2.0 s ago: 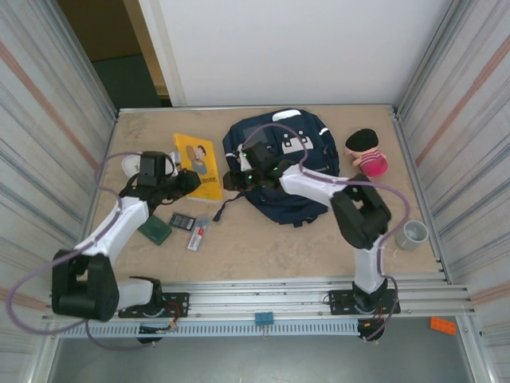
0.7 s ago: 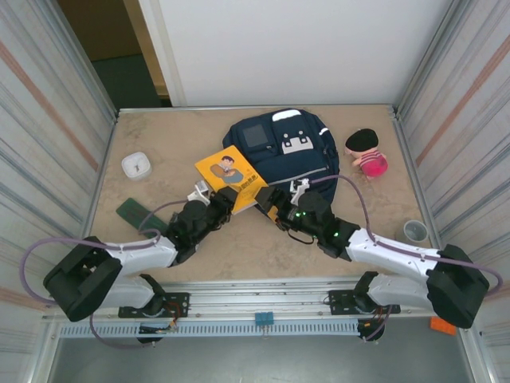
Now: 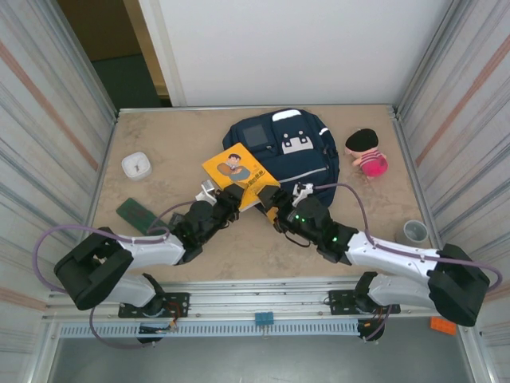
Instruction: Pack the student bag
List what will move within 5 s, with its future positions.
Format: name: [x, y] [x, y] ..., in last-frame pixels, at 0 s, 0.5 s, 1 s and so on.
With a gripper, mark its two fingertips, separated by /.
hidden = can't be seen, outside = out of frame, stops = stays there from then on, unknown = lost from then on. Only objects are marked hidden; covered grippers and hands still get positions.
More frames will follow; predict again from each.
yellow book: [240, 177] [245, 174] [248, 175] [250, 179] [250, 182] [252, 184] [253, 183] [302, 171] [347, 180] [354, 188] [355, 193]
robot's left gripper: [244, 187]/[244, 184] [248, 182]/[248, 179] [250, 184]/[249, 177] [233, 183]/[233, 174] [232, 179]/[232, 177] [233, 180]/[233, 177] [236, 180]/[236, 177] [230, 183]/[236, 173] [255, 160]/[275, 170] [287, 171]/[298, 192] [294, 177]/[294, 178]
robot's right gripper: [258, 191]/[265, 207] [261, 190]/[268, 206] [263, 187]/[263, 188] [271, 191]/[272, 192] [277, 190]/[279, 198] [272, 190]/[274, 199] [265, 189]/[267, 196] [304, 178]/[304, 180] [360, 187]/[360, 190] [358, 194]/[358, 197] [359, 200]/[360, 203]

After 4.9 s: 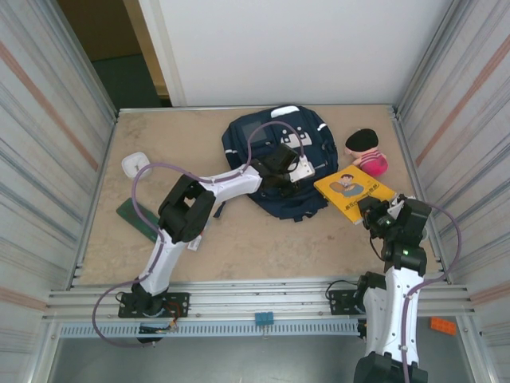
yellow book: [354, 193] [359, 191] [358, 194] [313, 203] [287, 188] [269, 172] [270, 172] [270, 172] hidden hidden hidden
navy blue backpack: [281, 161] [266, 176] [266, 181] [265, 180] [264, 180] [265, 180] [265, 181] stops
robot's left gripper: [293, 177]/[297, 184] [279, 182]/[279, 183] [278, 170]/[279, 170] [275, 160]/[276, 161] [272, 154]/[273, 155] [275, 154]/[275, 154] [270, 150]/[271, 150] [268, 150]/[269, 150] [279, 171]/[279, 171] [261, 175]/[276, 182] [215, 176]/[233, 177]
robot's right gripper: [359, 199]/[360, 202] [364, 197]/[364, 200] [363, 200]/[364, 203] [322, 208]/[324, 210] [294, 196]/[295, 198] [278, 172]/[280, 175] [268, 169]/[272, 178] [282, 181]/[290, 197] [317, 185]/[329, 197] [297, 206]/[319, 201] [271, 247]/[279, 222]

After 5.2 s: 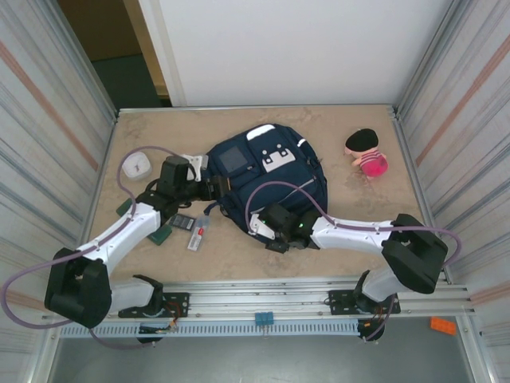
navy blue backpack: [268, 184] [269, 172] [271, 167] [272, 167] [272, 167] [271, 167] [270, 170] [270, 172] [270, 174] stops
robot's left gripper: [209, 182]/[226, 181] [207, 187]/[223, 185] [215, 192]/[229, 193] [228, 194]/[238, 198] [238, 192]/[239, 193] [249, 201]/[250, 202] [262, 213]/[263, 214] [262, 218]/[263, 219] [263, 224]/[264, 224] [273, 229]/[274, 230] [265, 210]/[275, 228]
robot's right gripper: [271, 240]/[275, 223] [278, 210]/[279, 210] [290, 196]/[291, 195] [291, 194]/[292, 193] [292, 193]/[292, 192] [289, 194]/[289, 193] [274, 202]/[285, 191] [303, 190]/[322, 193] [300, 215]/[312, 221] [289, 213]/[301, 219] [294, 208]/[308, 212]

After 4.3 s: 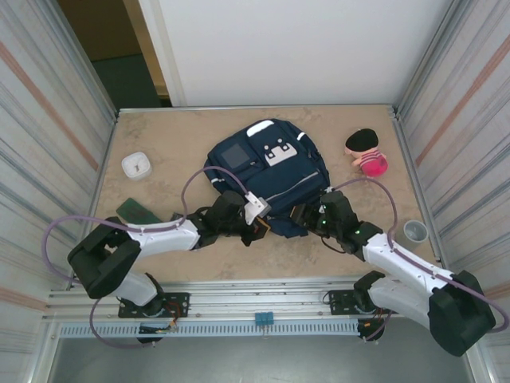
navy blue backpack: [269, 176] [269, 177] [269, 178] [269, 178] [269, 179] [269, 180] [269, 180] [268, 179] [263, 177] [260, 176] [259, 176]
robot's left gripper: [269, 226]/[269, 227] [271, 225]/[278, 234] [254, 203]/[261, 225] [256, 214]/[257, 225] [267, 227]/[267, 228] [274, 225]/[275, 226] [276, 225]/[276, 226] [274, 224]/[274, 225] [263, 217]/[263, 218] [253, 203]/[261, 222] [277, 218]/[279, 227]
robot's right gripper: [293, 213]/[304, 219] [289, 209]/[303, 214] [296, 217]/[309, 221] [293, 214]/[303, 219] [299, 204]/[309, 209] [284, 228]/[295, 228] [284, 224]/[293, 224] [304, 217]/[305, 217] [309, 218]/[310, 218] [287, 226]/[288, 226] [283, 225]/[283, 225]

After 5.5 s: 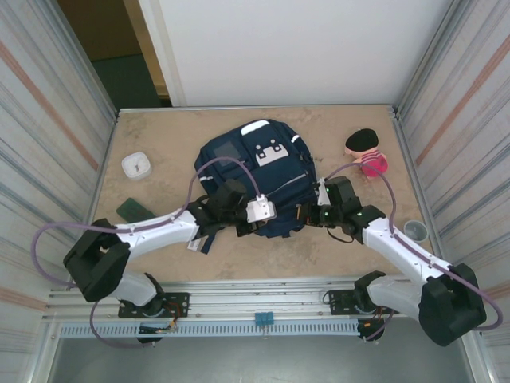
navy blue backpack: [257, 176] [255, 178] [254, 181] [254, 184] [254, 187] [254, 188] [254, 193] [255, 197] stops
robot's left gripper: [265, 215]/[265, 215] [257, 214]/[260, 233] [273, 208]/[277, 229] [277, 215]/[277, 216] [254, 217]/[255, 224] [276, 200]/[283, 222] [274, 218]/[274, 218] [268, 223]/[268, 227] [255, 193]/[262, 217] [258, 199]/[261, 225] [262, 211]/[262, 211]
robot's right gripper: [299, 213]/[300, 213] [292, 219]/[293, 219] [292, 219]/[292, 219] [298, 217]/[299, 217] [309, 208]/[310, 208] [303, 209]/[304, 209] [309, 204]/[309, 204] [311, 191]/[317, 194] [311, 201]/[322, 202] [301, 209]/[313, 211] [299, 211]/[311, 213]

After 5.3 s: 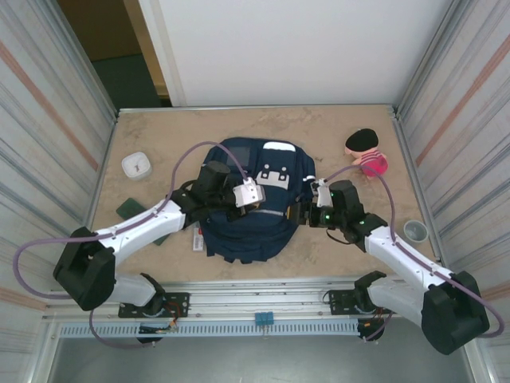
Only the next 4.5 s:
robot's left gripper: [257, 199]/[257, 200] [260, 199]/[262, 212] [253, 202]/[256, 220] [255, 204]/[257, 229] [253, 208]/[253, 209] [245, 205]/[245, 206] [245, 204]/[245, 205] [245, 202]/[245, 202] stops
robot's right gripper: [288, 211]/[299, 212] [281, 202]/[293, 205] [279, 208]/[285, 210] [281, 199]/[282, 199] [284, 188]/[293, 191] [296, 195]/[306, 193] [291, 196]/[296, 194] [290, 198]/[293, 196] stops

